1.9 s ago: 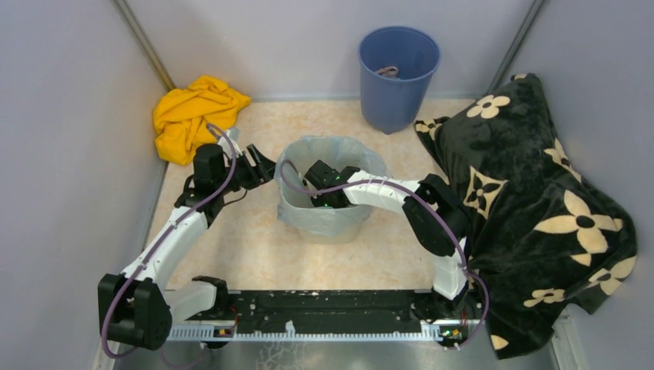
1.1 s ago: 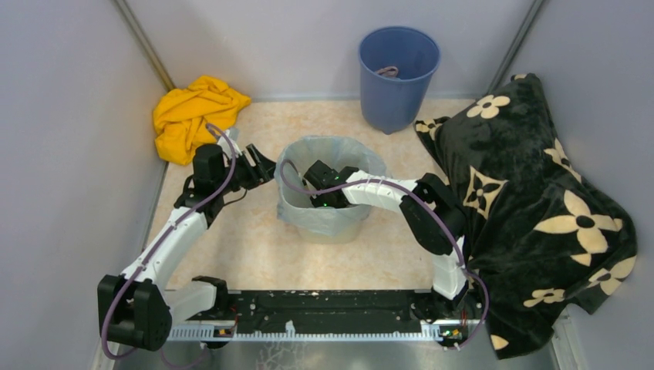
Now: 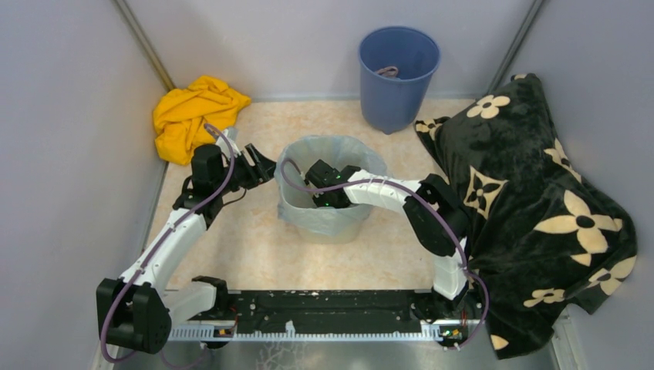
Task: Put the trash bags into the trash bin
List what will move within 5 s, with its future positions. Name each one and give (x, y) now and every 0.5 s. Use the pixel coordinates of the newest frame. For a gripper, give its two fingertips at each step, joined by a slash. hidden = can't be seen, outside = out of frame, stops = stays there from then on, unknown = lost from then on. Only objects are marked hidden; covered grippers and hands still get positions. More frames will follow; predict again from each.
robot's left gripper: (271, 172)/(284, 166) (271, 172)/(284, 166) (271, 172)/(284, 166) (272, 172)/(284, 167) (271, 173)/(285, 167) (270, 174)/(284, 167) (270, 174)/(284, 167) (270, 173)/(284, 167) (271, 173)/(284, 167) (264, 175)/(281, 167) (252, 167)/(270, 159)
robot's right gripper: (334, 223)/(334, 223) (331, 217)/(334, 215) (331, 217)/(334, 215) (327, 202)/(330, 200) (330, 174)/(335, 171) (375, 156)/(385, 154) (384, 166)/(393, 165) (376, 175)/(377, 175) (366, 175)/(367, 175) (379, 172)/(382, 171) (387, 163)/(390, 163)

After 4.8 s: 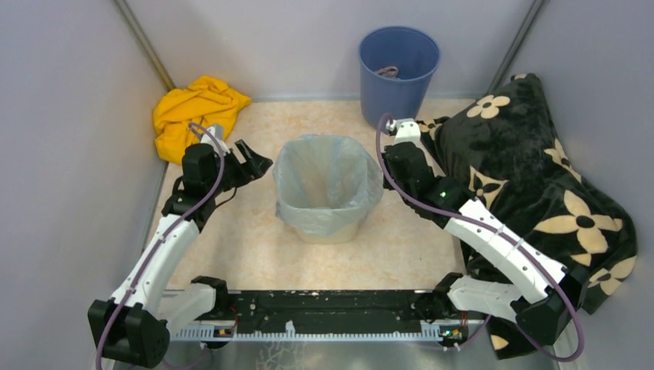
robot's left gripper: (252, 169)/(271, 161) (269, 168)/(283, 161) (265, 167)/(280, 160) (256, 171)/(272, 165) (268, 182)/(281, 177) (273, 184)/(284, 178) (270, 184)/(283, 178) (268, 182)/(282, 175) (268, 179)/(283, 172) (253, 185)/(268, 179) (256, 218)/(271, 211)
robot's right gripper: (388, 167)/(391, 167) (370, 161)/(372, 161) (385, 156)/(389, 155) (403, 166)/(405, 165) (369, 188)/(372, 187) (364, 193)/(366, 192) (391, 176)/(394, 176) (376, 168)/(379, 168) (378, 167)/(383, 167) (391, 144)/(400, 144) (364, 138)/(380, 137)

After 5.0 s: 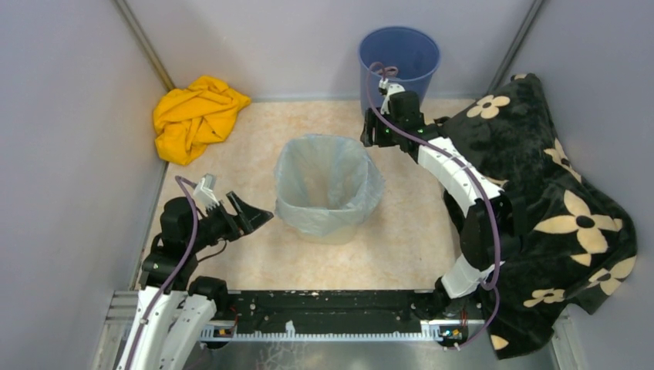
translucent light blue trash bag: (328, 184) (328, 184) (328, 184) (328, 184) (328, 184) (331, 185) (339, 191) (340, 198) stops
cream trash bin: (325, 191) (325, 191) (325, 191) (325, 191) (325, 191) (328, 191) (337, 198) (338, 203) stops
robot's left gripper: (257, 221)/(272, 214) (263, 231)/(277, 223) (269, 241)/(280, 233) (278, 253)/(287, 245) (283, 241)/(291, 231) (283, 233)/(292, 222) (281, 215)/(293, 204) (277, 204)/(291, 194) (261, 206)/(278, 198) (272, 242)/(284, 234) (291, 248)/(301, 240)
robot's right gripper: (363, 138)/(380, 136) (354, 135)/(369, 134) (346, 138)/(361, 138) (345, 141)/(360, 141) (341, 139)/(354, 139) (347, 165)/(360, 166) (353, 170)/(367, 170) (372, 185)/(391, 187) (397, 176)/(419, 181) (401, 185)/(423, 191) (394, 188)/(415, 192)

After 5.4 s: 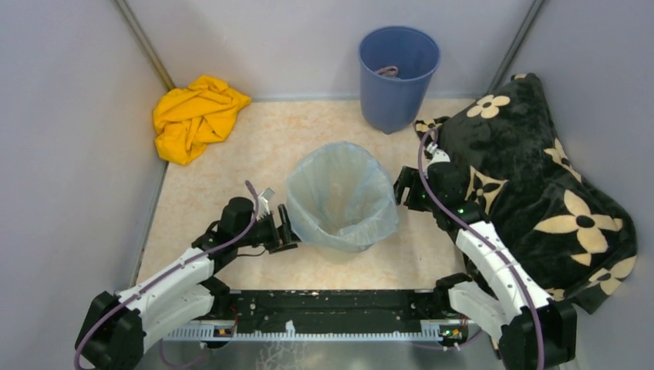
translucent light blue trash bag: (341, 197) (344, 186) (342, 177) (332, 170) (324, 162) (324, 162) (324, 162) (323, 162) (330, 150) (331, 138) (331, 138)
cream trash bin: (340, 202) (344, 190) (342, 180) (332, 175) (325, 169) (325, 169) (325, 169) (324, 169) (330, 157) (330, 150) (329, 149)
robot's left gripper: (298, 244)/(312, 236) (293, 215)/(311, 206) (286, 201)/(303, 190) (282, 193)/(298, 182) (269, 197)/(287, 187) (250, 168)/(268, 155) (269, 150)/(284, 139) (277, 153)/(290, 144) (277, 168)/(290, 161) (280, 173)/(293, 168) (270, 186)/(286, 177)
robot's right gripper: (388, 193)/(409, 197) (386, 210)/(406, 214) (378, 208)/(397, 212) (369, 190)/(389, 193) (366, 160)/(387, 163) (390, 174)/(414, 177) (359, 215)/(377, 218) (347, 206)/(365, 211) (358, 184)/(377, 190) (365, 165)/(384, 172) (376, 152)/(395, 159)

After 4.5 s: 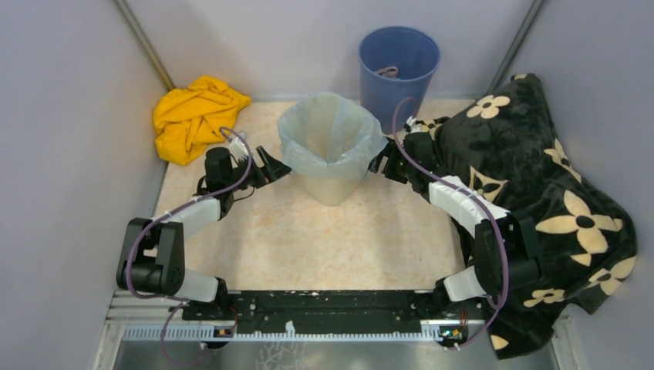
translucent light blue trash bag: (331, 137) (331, 138) (331, 139) (331, 139) (330, 138) (326, 135) (323, 133) (314, 129) (309, 128) stops
cream trash bin: (330, 149) (329, 149) (329, 149) (329, 149) (328, 148) (325, 145) (322, 143) (314, 139) (309, 136) stops
robot's left gripper: (279, 174)/(293, 168) (268, 186)/(285, 178) (261, 175)/(280, 165) (254, 168)/(273, 158) (257, 157)/(277, 146) (261, 167)/(279, 156) (259, 164)/(278, 154) (251, 164)/(271, 153) (231, 163)/(252, 149) (241, 141)/(260, 128) (255, 148)/(272, 138)
robot's right gripper: (366, 164)/(386, 171) (376, 152)/(395, 160) (388, 156)/(409, 162) (360, 196)/(380, 199) (350, 190)/(367, 197) (349, 178)/(366, 186) (357, 160)/(374, 168) (350, 151)/(367, 159) (347, 140)/(364, 148) stops

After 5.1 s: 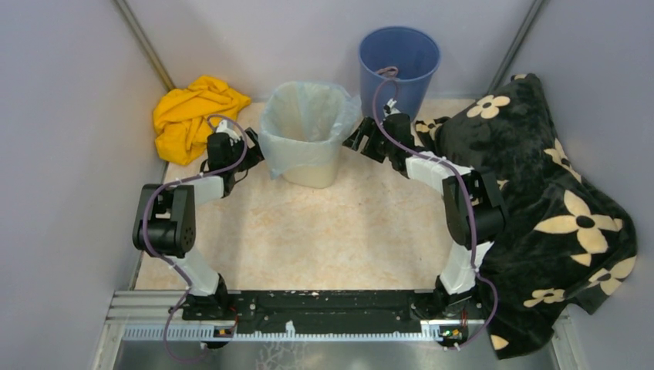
translucent light blue trash bag: (307, 128) (322, 132) (334, 138) (337, 143) stops
cream trash bin: (307, 135) (320, 138) (332, 144) stops
robot's left gripper: (258, 155)/(275, 145) (270, 158)/(287, 150) (280, 164)/(299, 157) (281, 172)/(301, 166) (276, 176)/(297, 170) (258, 164)/(282, 157) (230, 126)/(260, 123) (208, 136)/(240, 133) (211, 173)/(239, 169) (218, 178)/(245, 177) (223, 177)/(249, 177)
robot's right gripper: (344, 143)/(361, 151) (354, 151)/(372, 158) (365, 160)/(384, 167) (369, 169)/(389, 176) (375, 176)/(396, 183) (396, 157)/(421, 163) (401, 127)/(435, 128) (408, 130)/(444, 126) (414, 169)/(446, 170) (428, 174)/(459, 179) (426, 188)/(456, 192)

